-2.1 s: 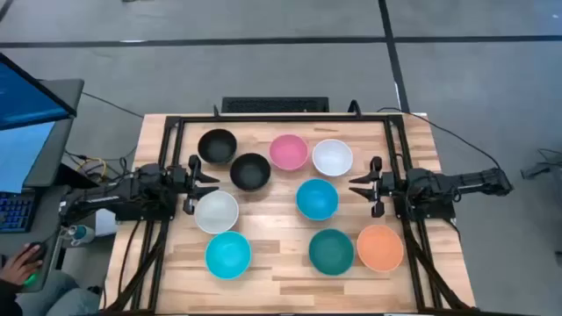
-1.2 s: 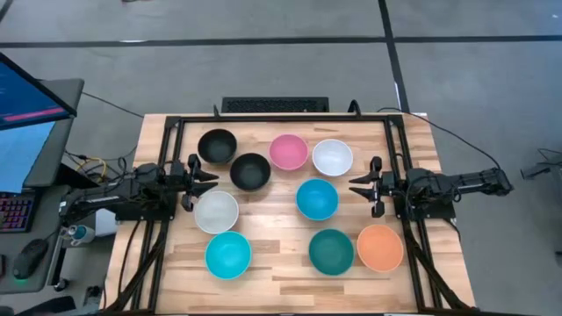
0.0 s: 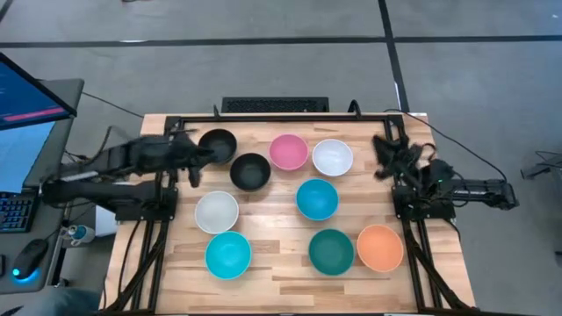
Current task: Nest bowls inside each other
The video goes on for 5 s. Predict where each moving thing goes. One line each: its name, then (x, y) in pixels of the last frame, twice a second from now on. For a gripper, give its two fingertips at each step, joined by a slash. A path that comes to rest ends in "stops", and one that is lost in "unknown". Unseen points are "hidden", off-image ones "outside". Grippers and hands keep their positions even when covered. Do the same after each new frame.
robot's left gripper: (215, 151)/(218, 156) (222, 158)/(223, 163) (217, 154)/(217, 155) (219, 151)/(220, 157) (248, 136)/(249, 140) (238, 146)/(239, 149) stops
robot's right gripper: (375, 135)/(378, 131) (388, 126)/(389, 127) (383, 129)/(384, 129) (382, 130)/(383, 131) (377, 133)/(378, 133) (357, 136)/(364, 131) (348, 159)/(357, 156) (345, 158)/(355, 157) (345, 161)/(355, 159) (350, 158)/(351, 158) (350, 148)/(350, 148)

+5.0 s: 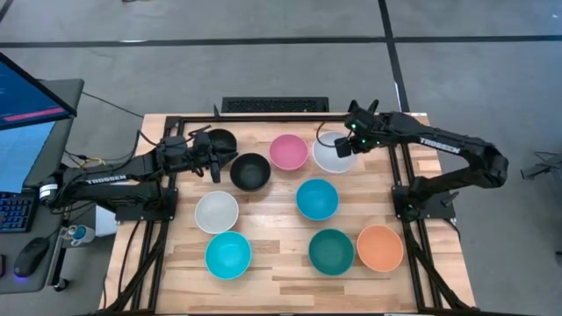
white bowl: (334, 153) (321, 179) (315, 195) (315, 200) (317, 201) (316, 202) (313, 203) stops
robot's right gripper: (350, 148)/(350, 148) (336, 174)/(337, 173) (330, 190)/(331, 189) (330, 192)/(336, 190) (334, 184)/(340, 182) (334, 186)/(337, 185) (333, 189)/(336, 188) (329, 183)/(330, 183) (330, 191)/(331, 191) stops

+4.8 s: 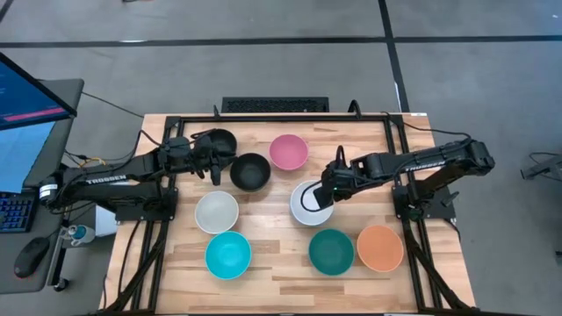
robot's right gripper: (330, 195)/(330, 195) (332, 195)/(332, 195) (329, 196)/(336, 192) (322, 201)/(330, 197) (325, 199)/(330, 197) (312, 164)/(321, 161) (297, 159)/(307, 156) (294, 157)/(304, 154) (298, 150)/(309, 147) (293, 152)/(303, 149) (294, 153)/(302, 151)

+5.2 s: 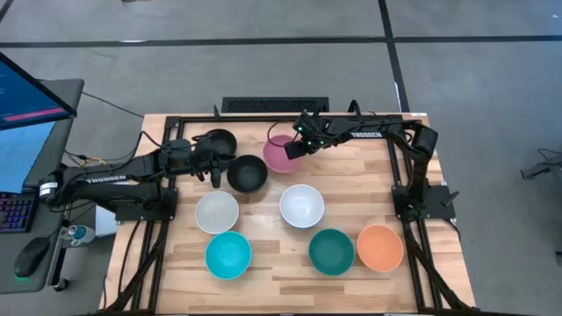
pink bowl: (283, 154) (284, 154) (302, 169) (304, 201) (300, 204) (297, 207) stops
robot's left gripper: (237, 157)/(238, 160) (236, 157)/(238, 160) (236, 156)/(238, 159) (236, 156)/(238, 159) (236, 156)/(238, 159) (236, 156)/(238, 159) (239, 181)/(240, 184) (250, 187)/(251, 196) (253, 189)/(255, 198) (255, 190)/(256, 193) (254, 195)/(254, 195)
robot's right gripper: (295, 151)/(298, 150) (296, 149)/(297, 149) (315, 160)/(316, 159) (314, 186)/(316, 184) (312, 191)/(315, 189) (303, 191)/(311, 183) (323, 155)/(334, 148) (331, 150)/(341, 142) (343, 135)/(354, 129) (348, 134)/(359, 128) (342, 159)/(349, 151)

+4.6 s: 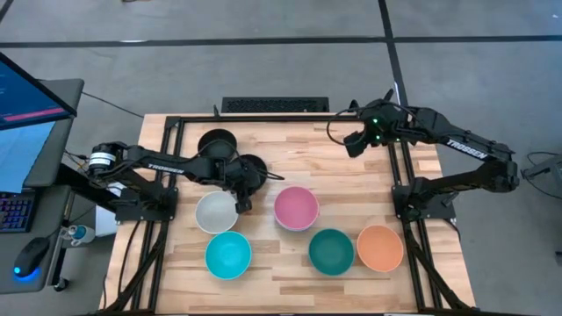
black bowl: (247, 174) (256, 175) (266, 177) (276, 180) (285, 190) (293, 200) (295, 204) stops
robot's left gripper: (255, 191)/(256, 192) (255, 193)/(255, 193) (267, 188)/(267, 188) (274, 197)/(274, 197) (289, 206)/(289, 206) (297, 221)/(297, 221) (297, 223)/(297, 224) (301, 223)/(302, 230) (305, 238)/(304, 247) (311, 258)/(307, 264) (317, 261)/(312, 266)
robot's right gripper: (347, 141)/(358, 135) (342, 167)/(348, 158) (355, 172)/(356, 165) (361, 182)/(361, 177) (372, 182)/(372, 178) (382, 185)/(382, 181) (382, 184)/(382, 180) (384, 187)/(385, 182) (395, 204)/(389, 198) (394, 204)/(389, 198) (407, 214)/(400, 209)

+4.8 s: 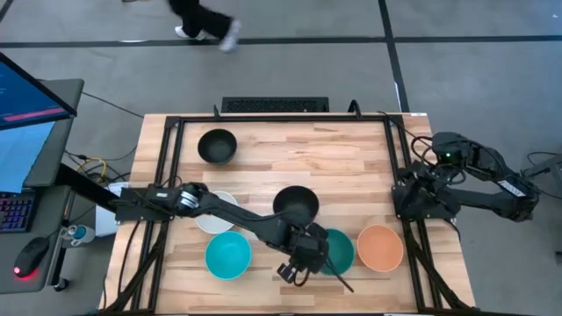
dark green bowl: (331, 252) (330, 250) (329, 248) (322, 231) (308, 202) (291, 189) (287, 193) (288, 197) (287, 202) stops
robot's left gripper: (315, 259)/(310, 265) (317, 261)/(312, 266) (315, 258)/(312, 260) (315, 254)/(315, 254) (299, 217)/(299, 217) (289, 213)/(289, 213) (288, 214)/(288, 214) (289, 218)/(289, 218) (289, 222)/(289, 224) (291, 223)/(291, 226) (299, 219)/(300, 226)

